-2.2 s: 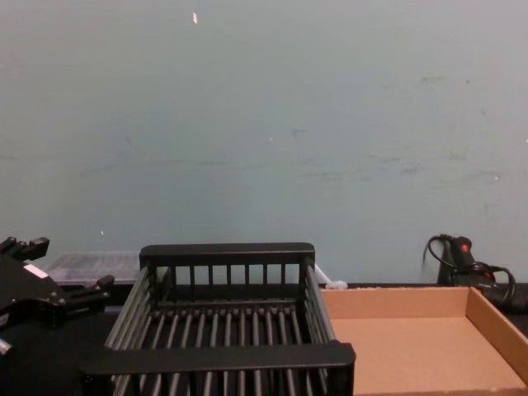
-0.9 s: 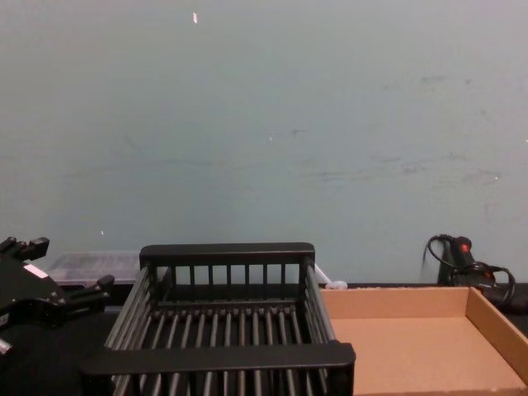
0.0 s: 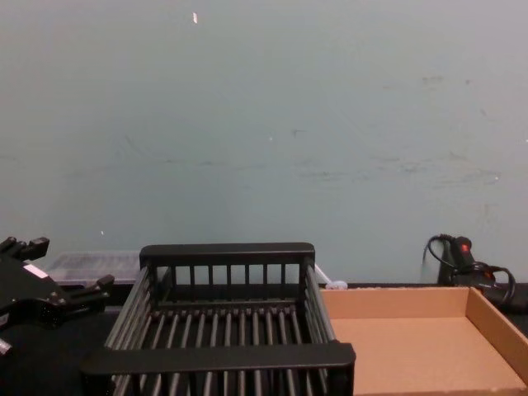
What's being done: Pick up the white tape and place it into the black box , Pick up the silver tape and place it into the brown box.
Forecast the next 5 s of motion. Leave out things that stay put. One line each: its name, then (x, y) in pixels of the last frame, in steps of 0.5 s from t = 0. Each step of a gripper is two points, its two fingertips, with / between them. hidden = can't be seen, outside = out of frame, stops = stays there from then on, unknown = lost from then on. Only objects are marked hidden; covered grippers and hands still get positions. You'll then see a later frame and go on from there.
white tape roll: hidden hidden hidden (513, 394) (515, 383) (509, 355) (475, 322) (423, 290) (372, 275) (325, 264) (290, 258)
robot's right gripper: outside outside outside outside outside outside (516, 281)/(523, 278) (449, 254)/(455, 251) (398, 242)/(405, 240) (350, 230)/(356, 228) (319, 225)/(325, 222)

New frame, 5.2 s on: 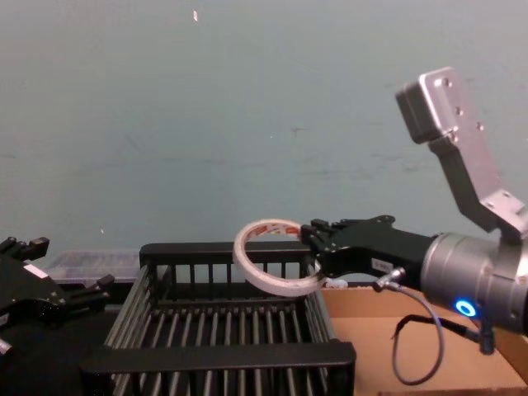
white tape roll: (280, 257) (256, 262) (252, 265) (257, 295) (263, 332) (266, 354) stops
robot's right gripper: (309, 225)/(315, 223) (283, 229)/(289, 227) (281, 232)/(287, 229) (282, 231)/(287, 229) (269, 235)/(294, 224) (257, 240)/(305, 219) (262, 242)/(315, 219) (284, 254)/(338, 233) (301, 263)/(357, 243) (318, 275)/(377, 254) (340, 301)/(399, 275)

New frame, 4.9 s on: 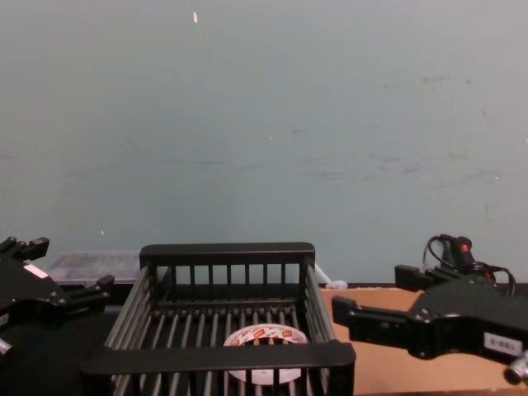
robot's right gripper: (336, 297)/(396, 272) (354, 324)/(414, 296) (353, 321)/(413, 293) (356, 335)/(416, 304) outside/(427, 349) outside outside outside outside outside outside

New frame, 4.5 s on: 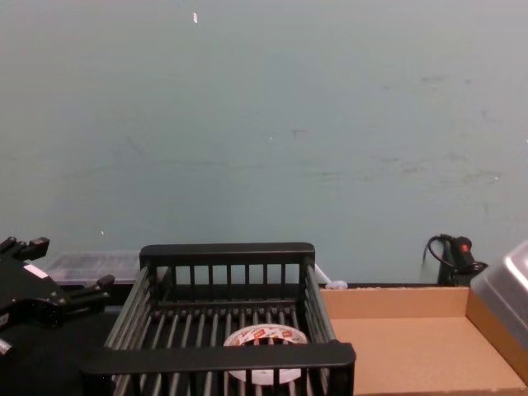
silver tape roll: hidden hidden hidden hidden hidden hidden hidden hidden (355, 394) (389, 349) (423, 304)
robot's right gripper: outside outside outside outside outside outside outside outside (370, 365)/(382, 358) (402, 311)/(414, 307) (439, 279)/(451, 277)

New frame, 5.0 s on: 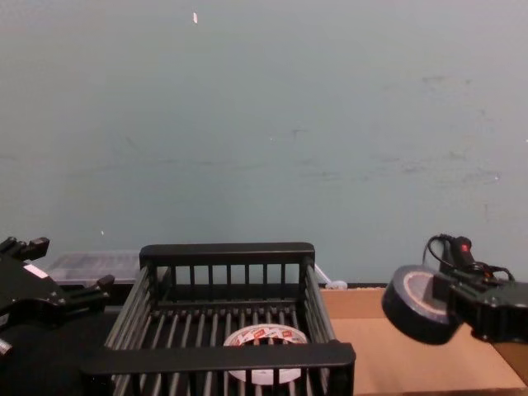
silver tape roll: (423, 304) (413, 303) (403, 301) (406, 308) (408, 315) (410, 328) (411, 348) stops
robot's right gripper: (439, 279)/(451, 277) (438, 276)/(449, 275) (420, 280)/(430, 279) (419, 294)/(429, 293) (424, 299)/(434, 298) (423, 298)/(434, 297) (408, 298)/(444, 295) (398, 299)/(455, 294) (403, 292)/(464, 285) (428, 291)/(495, 282) (459, 310)/outside

